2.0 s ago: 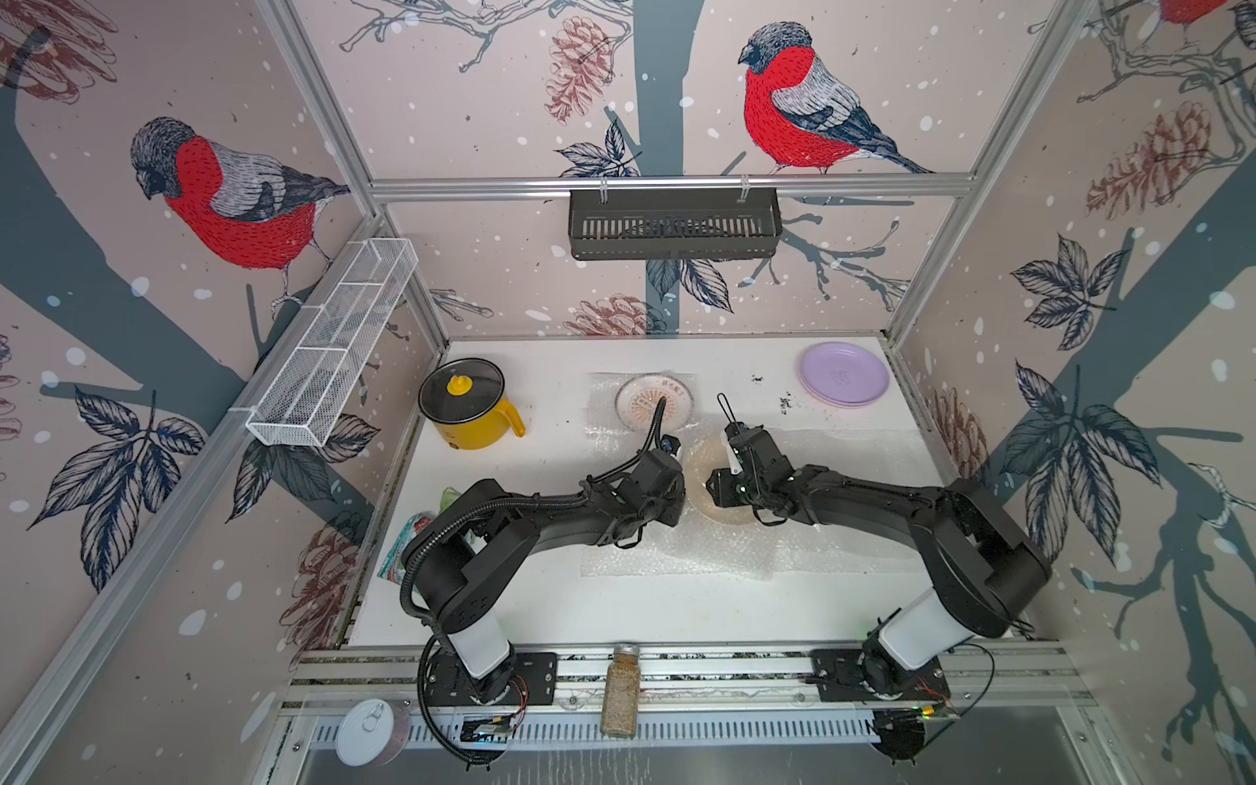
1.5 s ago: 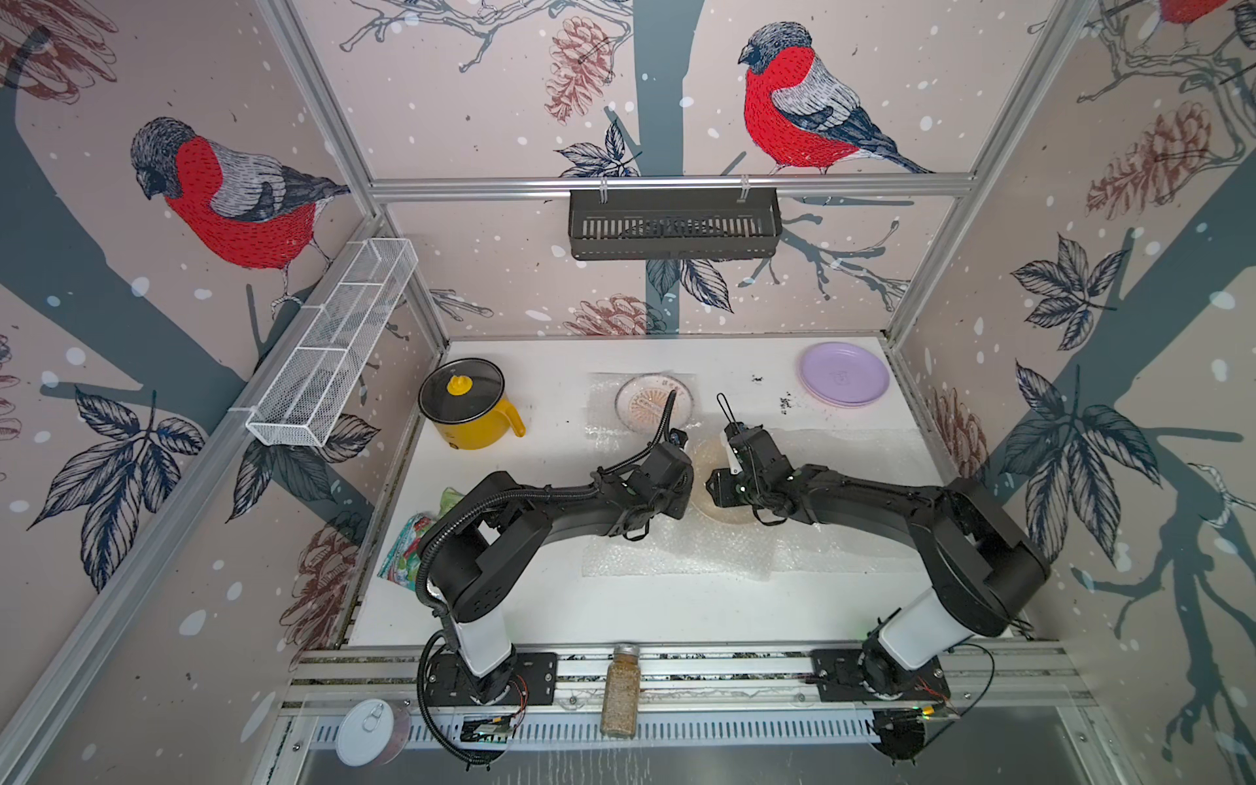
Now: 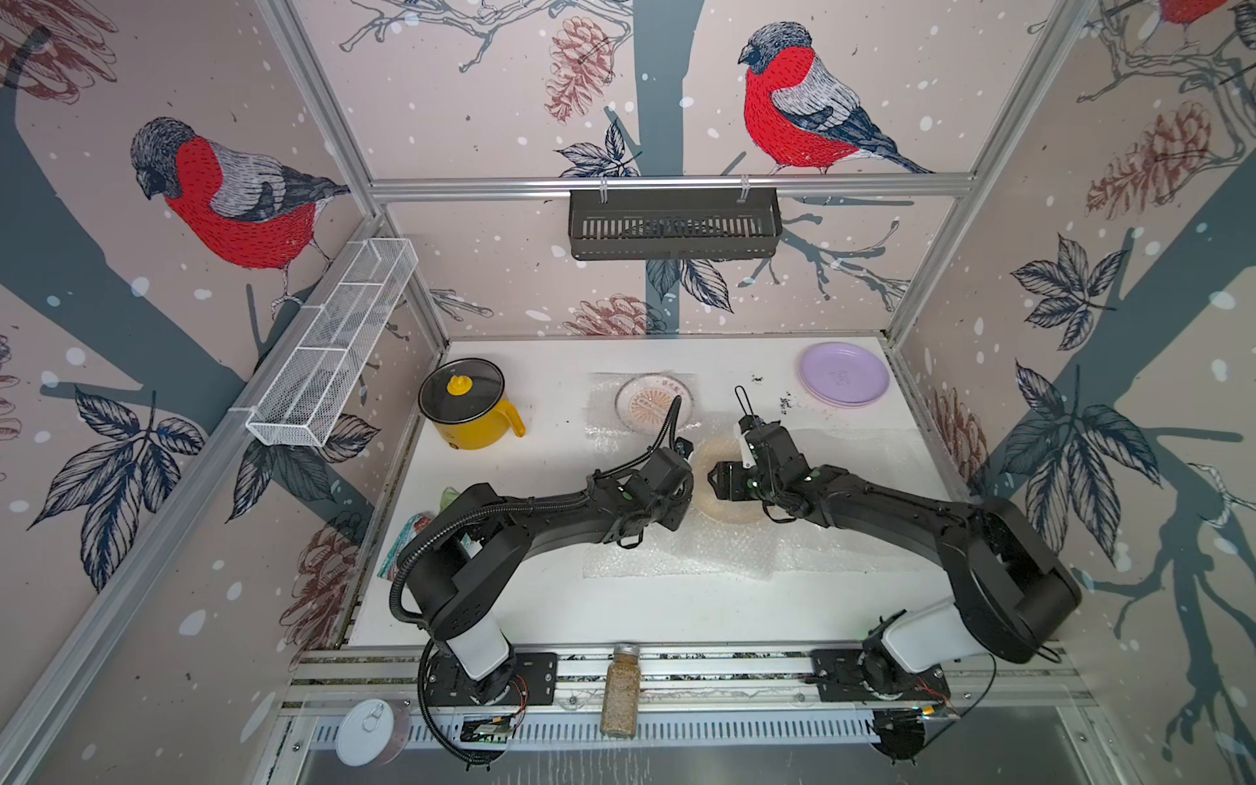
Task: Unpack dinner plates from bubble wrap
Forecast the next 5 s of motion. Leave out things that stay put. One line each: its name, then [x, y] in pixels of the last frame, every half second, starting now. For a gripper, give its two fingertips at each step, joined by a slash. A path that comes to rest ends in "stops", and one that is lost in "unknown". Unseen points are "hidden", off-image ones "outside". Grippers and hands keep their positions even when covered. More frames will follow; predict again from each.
robot's left gripper: [665, 489]/[685, 500] [659, 492]/[668, 496] [670, 490]/[671, 490] [664, 470]/[665, 470] [647, 475]/[667, 477] [664, 476]/[687, 492] [670, 478]/[685, 488] [687, 483]/[690, 484] [688, 467]/[690, 468] [658, 465]/[660, 465] [684, 475]/[710, 492]
robot's right gripper: [708, 478]/[739, 477] [691, 490]/[725, 485] [678, 499]/[708, 492] [684, 498]/[693, 495] [693, 492]/[694, 491] [695, 491]/[696, 491] [695, 491]/[696, 491] [695, 491]/[696, 491] [701, 482]/[702, 482] stops

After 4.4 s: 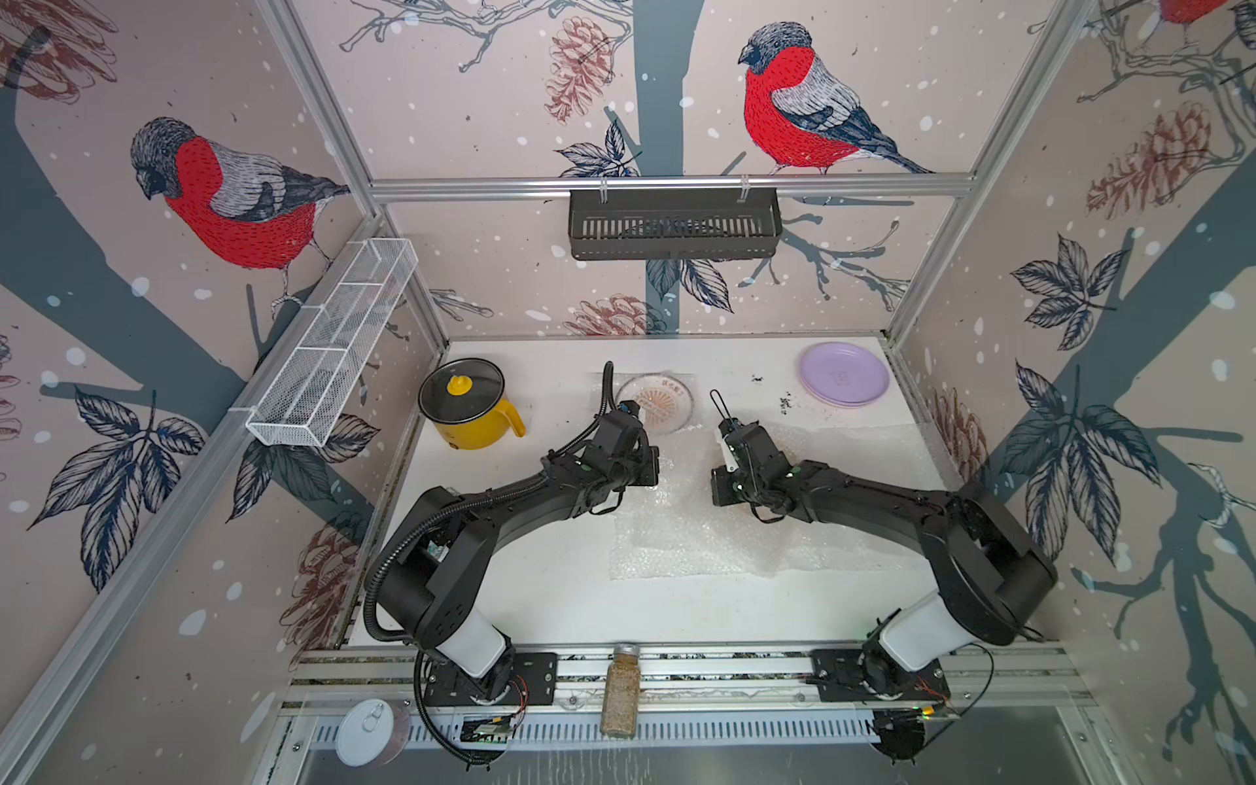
robot's left gripper: [656, 461]/[657, 461] [684, 470]/[711, 488] [685, 477]/[705, 490] [695, 476]/[703, 480] [685, 462]/[686, 463] [668, 456]/[670, 456] [667, 462]/[678, 464] [670, 468]/[691, 476] [688, 469]/[696, 471] [677, 455]/[678, 455] [652, 444]/[652, 444]

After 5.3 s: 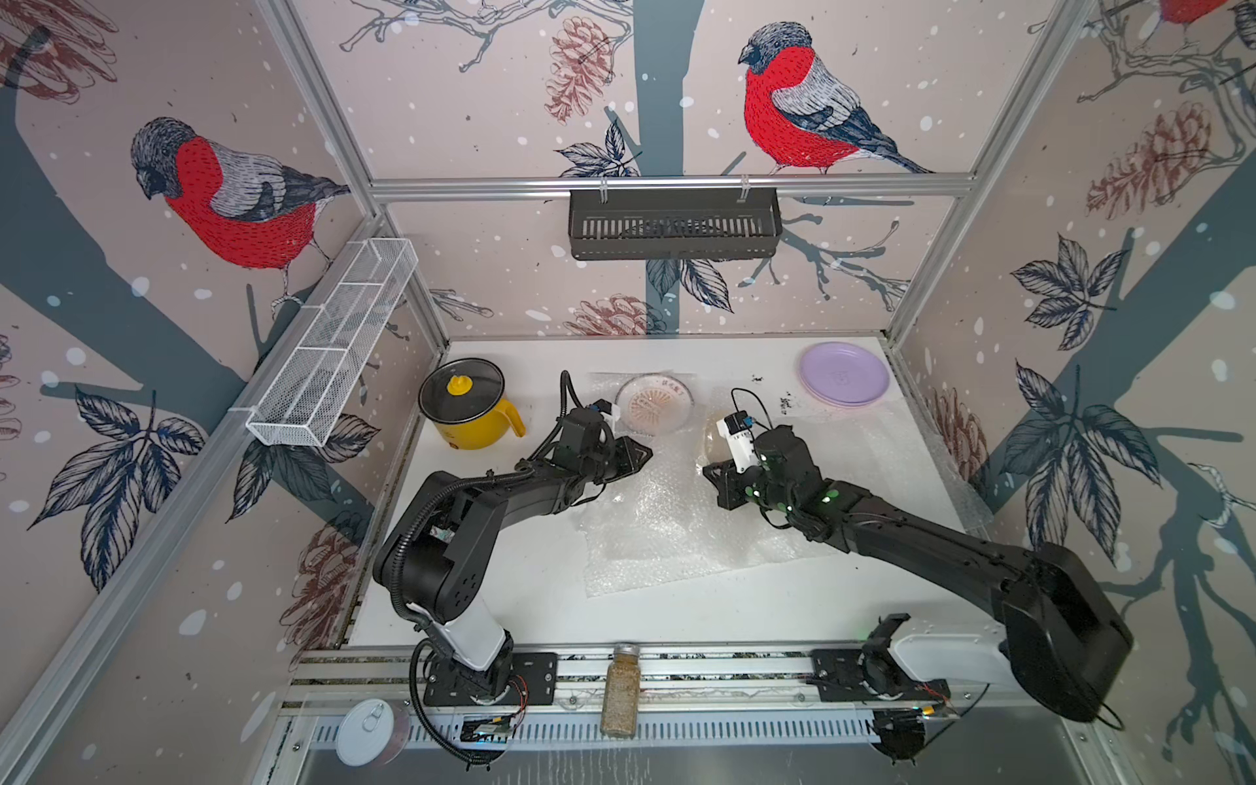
cream dinner plate: [746, 463] [742, 467] [746, 469] [767, 458] [788, 447] [801, 441] [781, 457] [768, 468] [766, 472] [758, 473] [745, 473]
robot's left gripper: [645, 455]/[652, 452] [651, 454]/[680, 452] [691, 454]/[704, 453] [691, 455]/[693, 455] [681, 448]/[683, 448] [754, 427]/[755, 426] [733, 465]/[735, 464] [716, 486]/[726, 480] [685, 492]/[718, 480] [635, 500]/[666, 485] [598, 490]/[625, 472]
robot's right gripper: [704, 471]/[706, 470] [697, 482]/[698, 482] [695, 483]/[695, 483] [689, 486]/[697, 482] [733, 421]/[777, 419] [856, 375]/[900, 401] [842, 386]/[885, 410] [821, 419]/[862, 441] [828, 432]/[869, 455] [855, 454]/[893, 485] [820, 472]/[854, 499]

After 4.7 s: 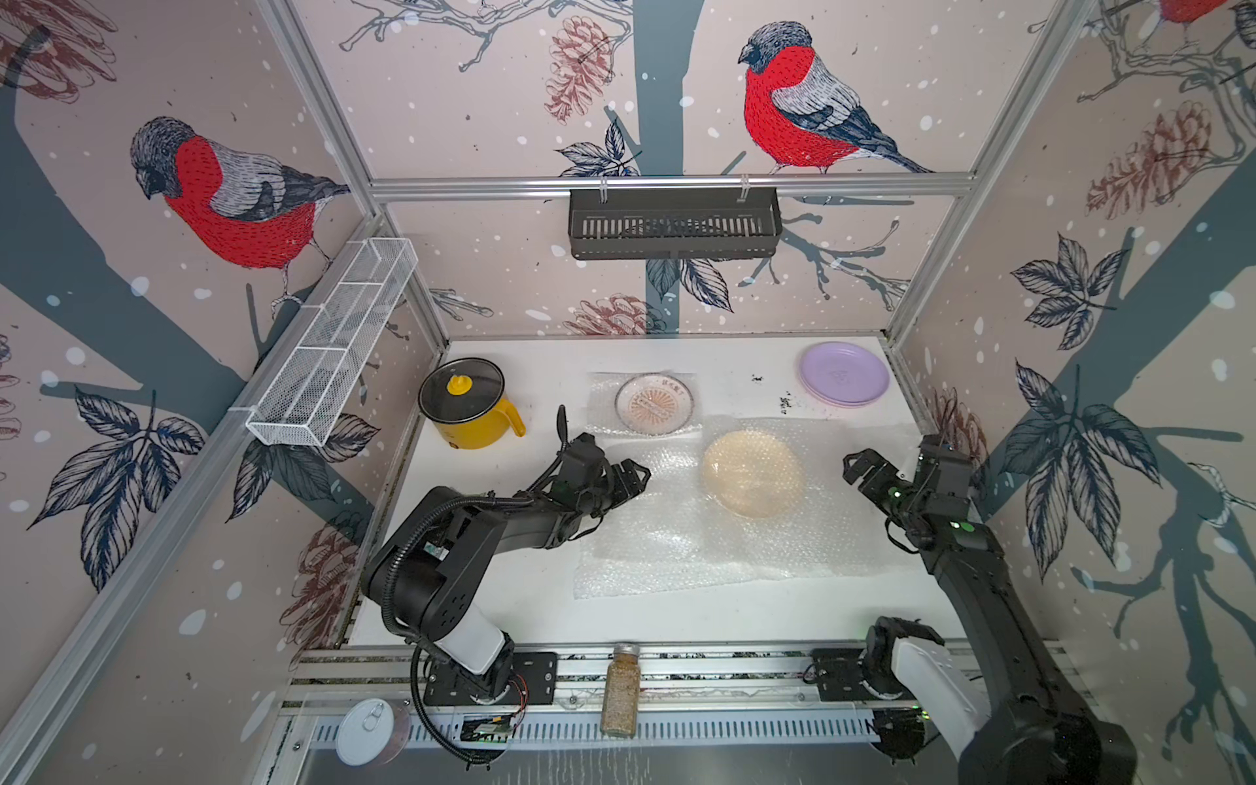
cream dinner plate: [754, 473] [739, 473] [729, 473] [728, 475] [731, 477] [733, 476] [732, 474] [730, 473] [730, 474] [730, 476] [748, 478]
large bubble wrap sheet: [742, 506] [730, 505] [717, 506] stops
robot's left gripper: [619, 493]/[647, 476] [602, 491]/[630, 475] [630, 475]/[665, 477] [608, 478]/[646, 475] [553, 485]/[593, 470] [588, 488]/[629, 485] [646, 519]/[687, 533] [635, 519]/[675, 529] [631, 518]/[666, 524] [620, 504]/[621, 503] [559, 478]/[561, 478]
robot's right gripper: [846, 459]/[883, 490] [807, 481]/[835, 500] [815, 456]/[816, 456] [711, 440]/[713, 440] [600, 444]/[621, 444] [660, 424]/[695, 422] [714, 524]/[756, 521] [717, 533]/[752, 532] [731, 527]/[737, 527] [790, 503]/[791, 503] [855, 492]/[857, 494]

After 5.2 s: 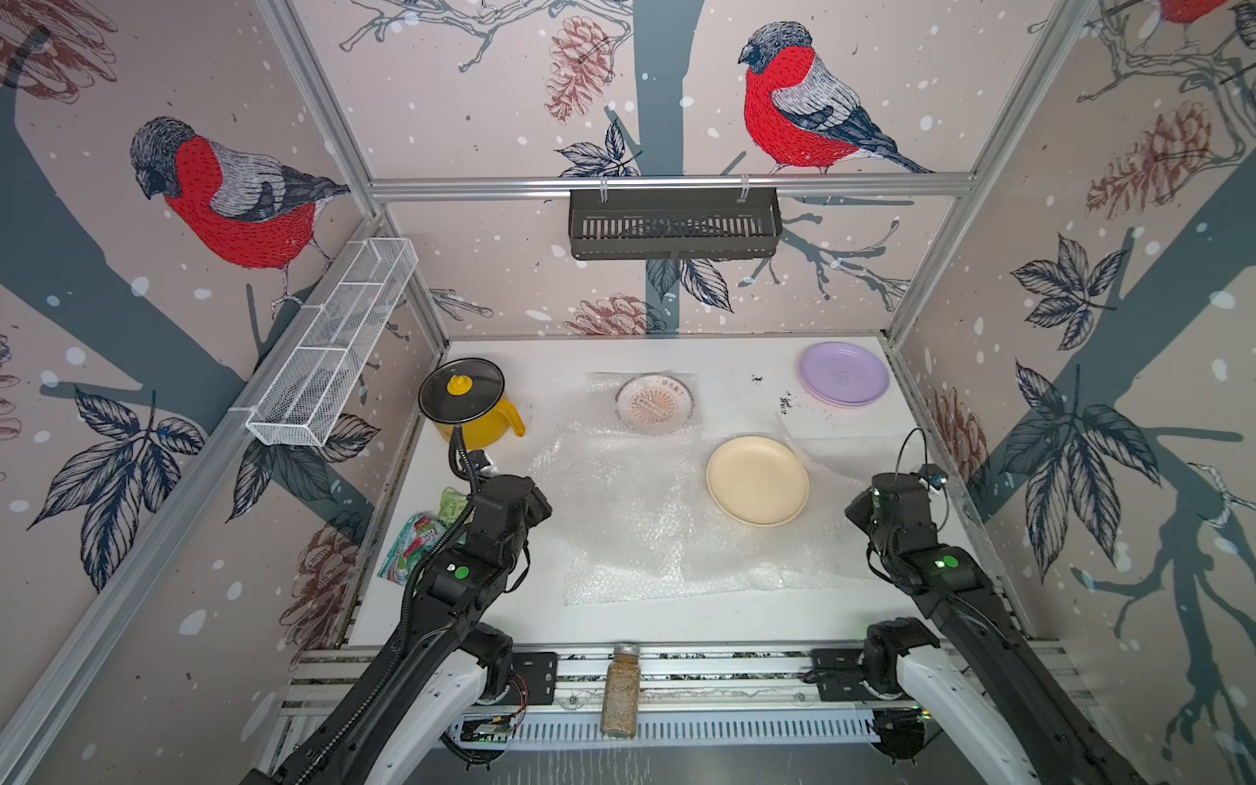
cream dinner plate: [757, 479] [757, 479] [757, 479] [757, 479] [757, 479] [757, 479] [778, 456] [813, 418] [848, 380] [850, 364] [846, 368]
robot's left gripper: [526, 484]/[527, 483] [506, 503]/[509, 500] [499, 471]/[536, 446] [649, 501]/[683, 508] [654, 519]/[690, 522] [643, 530]/[680, 533] [643, 529]/[679, 532] [643, 527]/[679, 530] [660, 501]/[692, 511] [650, 503]/[684, 516] [647, 505]/[682, 516]
robot's right gripper: [868, 498]/[872, 502] [876, 505]/[890, 525] [841, 458]/[871, 486] [785, 483]/[817, 501] [793, 485]/[814, 497] [798, 485]/[807, 490] [804, 485]/[806, 486] [846, 446]/[848, 447] [910, 397]/[911, 398] [884, 389]/[885, 390] [874, 386]/[880, 393]

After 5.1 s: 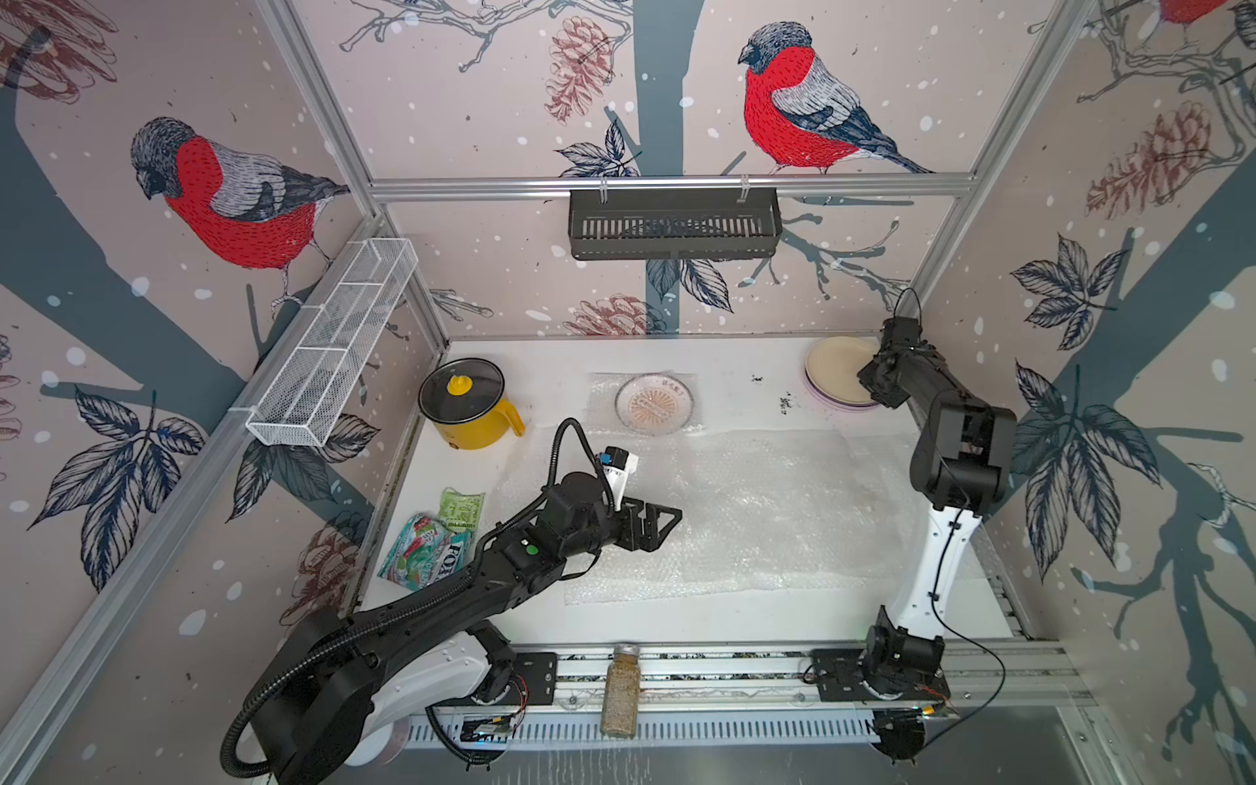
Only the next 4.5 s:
large bubble wrap sheet: [706, 510] [706, 510] [706, 510] [706, 509] [706, 506] [706, 506] [703, 504] [694, 506] [686, 508] [679, 510]
robot's left gripper: [646, 505]/[681, 515] [638, 503]/[675, 512] [692, 513]/[726, 521] [687, 516]/[723, 517] stops
robot's right gripper: [871, 384]/[884, 395] [843, 372]/[879, 398] [847, 460]/[886, 492] [851, 478]/[889, 512] [826, 471]/[862, 501] [833, 450]/[868, 480] [827, 433]/[859, 462] [812, 429]/[840, 456] [794, 445]/[823, 467] [819, 458]/[821, 460]

